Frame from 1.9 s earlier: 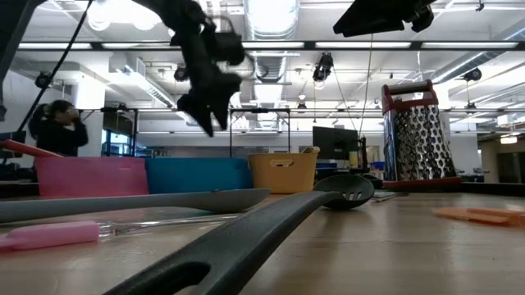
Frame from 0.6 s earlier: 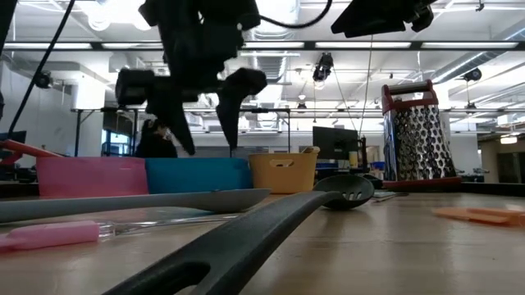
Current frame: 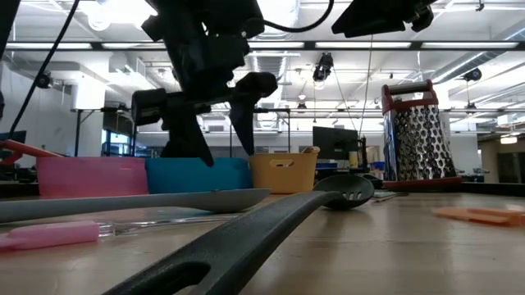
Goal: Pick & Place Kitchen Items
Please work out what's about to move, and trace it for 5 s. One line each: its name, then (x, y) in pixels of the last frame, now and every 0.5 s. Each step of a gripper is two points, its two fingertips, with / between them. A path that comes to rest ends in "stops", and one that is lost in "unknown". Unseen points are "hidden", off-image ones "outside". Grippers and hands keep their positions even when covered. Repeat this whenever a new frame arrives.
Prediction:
small gray utensil: hidden hidden hidden hidden hidden (259, 87) (254, 17) (244, 12) (243, 11) (243, 12) (258, 8)
robot's left gripper: (245, 149)/(209, 159) (241, 174)/(216, 180) (242, 191)/(218, 198) (229, 209)/(214, 212) (224, 196)/(219, 197) (255, 82)/(252, 82) outside outside outside outside outside
robot's right gripper: (333, 32)/(344, 36) (333, 32)/(345, 36) (334, 33)/(345, 36) (334, 35)/(346, 37) (335, 35)/(345, 38) (335, 36)/(346, 38) (330, 42)/(341, 44) (281, 8)/(292, 14) outside/(260, 6) (225, 20)/(239, 26) (232, 20)/(237, 21)

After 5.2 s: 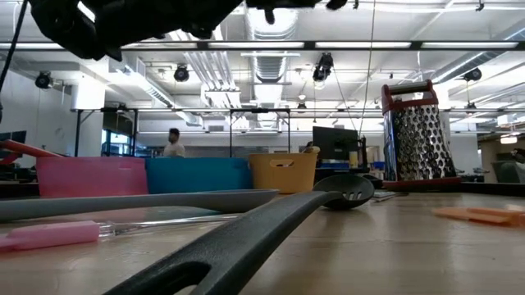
small gray utensil: (268, 5) (304, 16) (299, 71) (309, 121) (303, 144) (298, 155) (295, 161) stops
robot's left gripper: outside (224, 14)/(218, 5) (206, 3)/outside (202, 3)/outside (202, 5)/outside (202, 6)/outside (202, 7)/outside (201, 7)/outside (201, 28)/(191, 8) (188, 86)/(174, 68) (167, 118)/(157, 106)
robot's right gripper: (251, 4)/(255, 6) (289, 28)/(292, 30) (287, 85)/(290, 87) (315, 134)/(319, 135) (313, 150)/(317, 150) (312, 151)/(322, 151) (296, 118)/(307, 120) (303, 28)/(307, 31) outside (345, 22)/(344, 21) (387, 50)/(387, 50)

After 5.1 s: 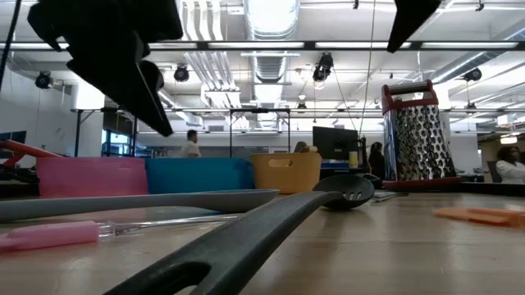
large gray spoon: (138, 202) (139, 201) (141, 201) (143, 201) (159, 107) (160, 59) (142, 67) (120, 94) (99, 119) (87, 139) (82, 152)
robot's left gripper: (167, 129)/(157, 120) (158, 169)/(153, 166) (168, 201)/(161, 208) (173, 204)/(171, 206) (182, 123)/(180, 122) (193, 41)/(194, 41) (167, 64)/(169, 64) (138, 103)/(139, 103) (122, 131)/(123, 131) (115, 153)/(116, 153) (112, 166)/(114, 166)
robot's right gripper: (390, 53)/(390, 53) (396, 65)/(397, 65) (395, 68)/(396, 68) (395, 68)/(395, 68) (395, 68)/(396, 68) (396, 70)/(396, 69) (397, 72)/(397, 71) (402, 82)/(402, 82) (390, 68)/(390, 68) stops

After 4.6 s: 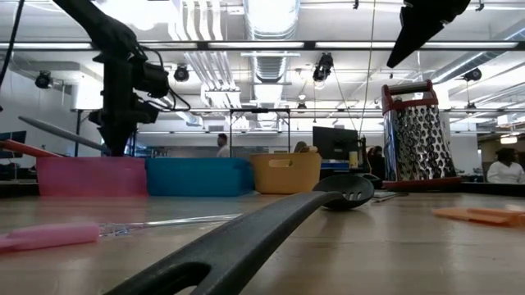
large gray spoon: (85, 143) (81, 154) (72, 159) stops
orange spatula with clear handle: (504, 218) (504, 218) (504, 218) (504, 218) (504, 218) (504, 218) (504, 218) (504, 218) (504, 217) (494, 167) (465, 109)
robot's left gripper: (114, 155)/(116, 155) (111, 168)/(113, 169) (112, 150)/(120, 151) (131, 111)/(141, 109) (176, 63)/(181, 51) (197, 74)/(199, 61) (195, 84)/(196, 72) (193, 88)/(194, 76) stops
robot's right gripper: (389, 67)/(389, 67) (390, 71)/(390, 71) (390, 71)/(390, 71) (384, 68)/(384, 68) (398, 75)/(398, 75) (461, 97)/(461, 97) (487, 143)/(482, 146) (480, 186)/(473, 184) (516, 255)/(499, 240) (508, 211)/(508, 211) (442, 109)/(442, 109)

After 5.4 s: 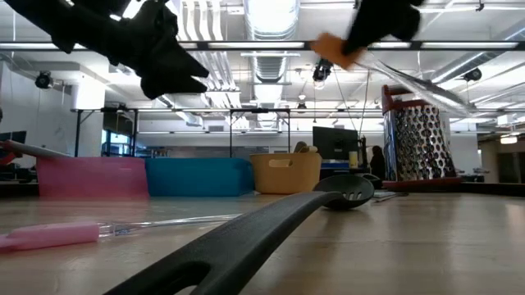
orange spatula with clear handle: (390, 74) (299, 11) (275, 15) (274, 17) (262, 16) (229, 23) (217, 72) (210, 139) (208, 163) hidden hidden
robot's left gripper: (204, 88)/(205, 75) (238, 62)/(235, 47) (260, 19)/(250, 2) (282, 15)/(278, 5) (271, 12)/(271, 11) (232, 48)/(232, 47) (208, 92)/(209, 91) (205, 151)/(206, 151) (195, 169)/(196, 169) (194, 159)/(202, 155) (204, 121)/(212, 114)
robot's right gripper: (350, 58)/(350, 58) outside outside outside outside (317, 22)/(325, 29) (349, 88)/(359, 89) (346, 80)/(353, 82) stops

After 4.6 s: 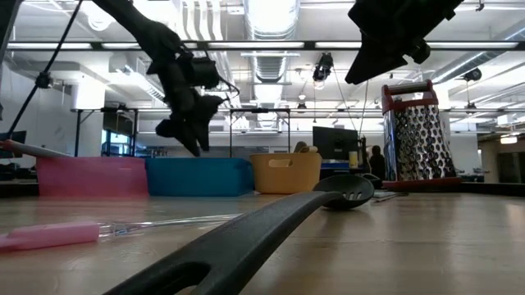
black slotted spoon: (254, 232) (254, 232) (254, 232) (254, 232) (254, 232) (260, 232) (283, 232) (296, 232) (308, 233) (325, 232) (356, 230)
robot's left gripper: (195, 152)/(203, 148) (207, 113)/(214, 105) (237, 72)/(243, 60) (243, 128)/(251, 115) (268, 167)/(277, 150) (279, 203)/(289, 185) (285, 195)/(293, 171) (296, 181)/(303, 153) (300, 197)/(307, 168) (322, 203)/(330, 167) (333, 186)/(333, 185)
robot's right gripper: (348, 82)/(353, 83) (346, 82)/(354, 83) (346, 84)/(356, 85) (349, 86)/(357, 87) (351, 87)/(357, 88) (353, 89)/(357, 90) stops

